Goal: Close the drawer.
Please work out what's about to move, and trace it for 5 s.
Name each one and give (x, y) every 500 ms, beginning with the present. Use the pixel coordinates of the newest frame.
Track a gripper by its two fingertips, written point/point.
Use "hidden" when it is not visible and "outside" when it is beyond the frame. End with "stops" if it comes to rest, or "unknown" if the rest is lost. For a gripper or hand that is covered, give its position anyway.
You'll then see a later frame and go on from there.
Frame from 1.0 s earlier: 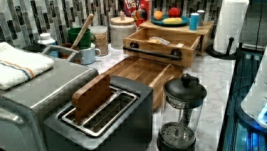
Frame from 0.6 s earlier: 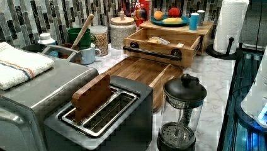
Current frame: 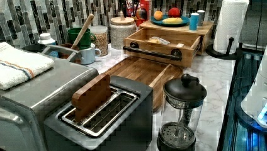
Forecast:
wooden drawer with black handle: (162, 46) (162, 46) (162, 46) (162, 46) (162, 46) (163, 45) (165, 43) (168, 41) (170, 39) (174, 36) (174, 36)
black robot gripper: outside outside outside (129, 62)/(128, 61) (139, 72)/(138, 71) (148, 67)/(147, 66) (154, 62)/(152, 62) (154, 58)/(152, 57) (154, 53)/(152, 52) (157, 49)/(156, 48) (158, 48)/(156, 47)

